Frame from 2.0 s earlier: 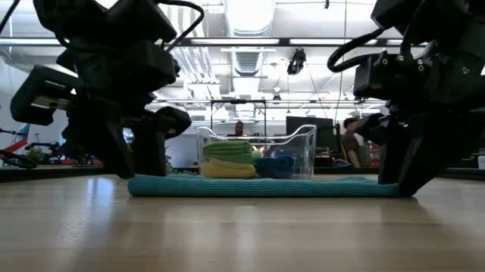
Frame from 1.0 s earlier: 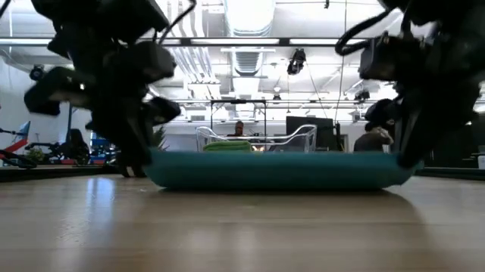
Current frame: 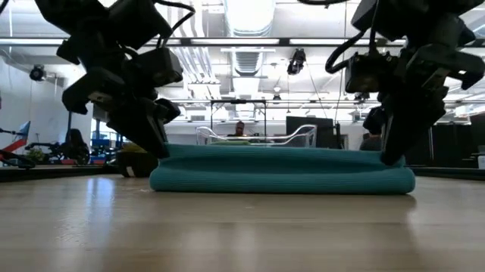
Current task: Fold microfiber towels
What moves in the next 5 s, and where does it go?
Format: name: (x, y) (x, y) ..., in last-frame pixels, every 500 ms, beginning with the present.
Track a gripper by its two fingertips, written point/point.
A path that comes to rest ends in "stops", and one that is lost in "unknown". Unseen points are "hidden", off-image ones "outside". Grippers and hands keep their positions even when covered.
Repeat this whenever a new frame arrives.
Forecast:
teal microfiber towel: (282, 171) (284, 173) (287, 178) (288, 180) (288, 181) (288, 181) (288, 181) (285, 181) (261, 184) (232, 186) (221, 187)
robot's left gripper: (165, 157)/(165, 157) (172, 158)/(171, 158) (175, 158)/(169, 159) (173, 158)/(171, 155) (181, 149)/(188, 136) (172, 149)/(177, 134) (170, 155)/(172, 148) (197, 168)/(197, 167) (173, 187)/(173, 187) (143, 194)/(143, 194) (159, 154)/(159, 154)
robot's right gripper: (387, 166)/(387, 166) (377, 168)/(377, 168) (381, 170)/(378, 172) (357, 142)/(356, 149) (320, 112)/(317, 122) (268, 104)/(272, 115) (283, 129)/(291, 141) (339, 161)/(341, 162) (372, 192)/(372, 192) (317, 180)/(317, 180) (292, 129)/(295, 132)

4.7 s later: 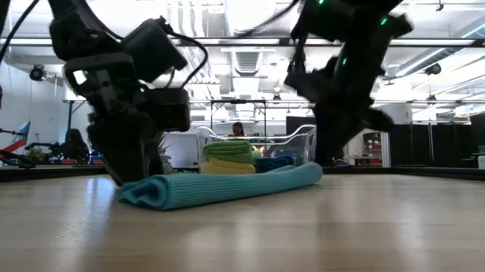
teal microfiber towel: (221, 187) (221, 187) (221, 187) (221, 187) (221, 187) (222, 187) (223, 180) (242, 157) (235, 107) (218, 68) (210, 44)
robot's left gripper: (136, 194)/(136, 194) (170, 129)/(170, 129) (155, 131)/(155, 130) (155, 125)/(155, 125) (150, 130)/(150, 130) (150, 130)/(150, 130) (150, 131)/(150, 131) (149, 131)/(149, 131) (166, 17)/(166, 17) outside outside
robot's right gripper: (320, 164)/(320, 164) (276, 100)/(279, 107) (275, 110)/(261, 105) (284, 166)/(263, 154) (275, 200)/(255, 183) (279, 198)/(263, 185) (268, 187)/(267, 186) (244, 119)/(244, 119) (236, 59)/(236, 59) (207, 1)/(207, 1) outside

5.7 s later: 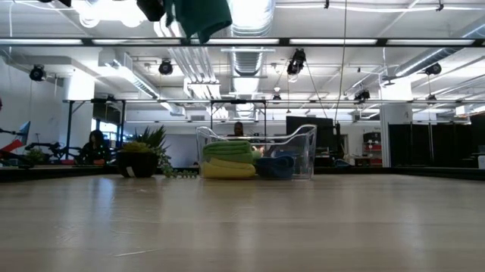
teal microfiber towel: (199, 11) (194, 2) hidden hidden (195, 2) (208, 3) hidden hidden hidden hidden hidden

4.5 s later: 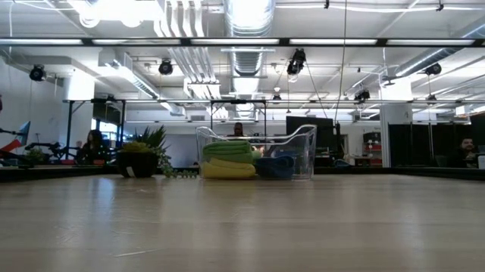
robot's left gripper: outside outside outside outside outside outside outside outside outside outside (274, 61)/(274, 60)

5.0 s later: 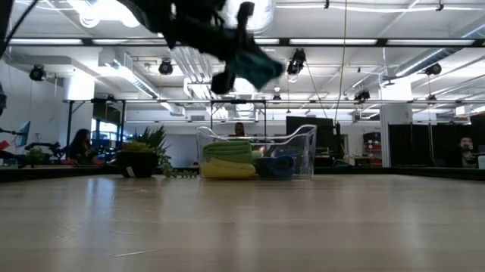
teal microfiber towel: (256, 66) (277, 124) (279, 142) (278, 144) (278, 146) (277, 147) stops
robot's left gripper: (274, 61)/(274, 60) (291, 121)/(292, 121) (291, 144)/(291, 144) (287, 150)/(291, 147) (278, 152)/(293, 141) (261, 139)/(278, 128) (265, 126)/(279, 115) (257, 147)/(257, 147) (258, 111)/(258, 111) (268, 22)/(268, 22) outside

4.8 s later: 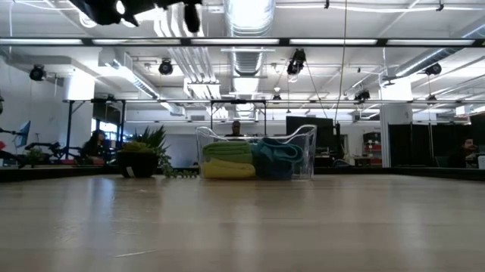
robot's left gripper: outside outside (138, 21)/(138, 21) (133, 55)/(133, 55) (133, 82)/(133, 82) (132, 101)/(132, 101) (132, 118)/(132, 118) (131, 126)/(131, 126) stops
robot's right gripper: outside outside outside (390, 7)/(390, 7) (379, 27)/(379, 27) (391, 70)/(391, 70) (371, 81)/(371, 81) (370, 91)/(370, 91) stops

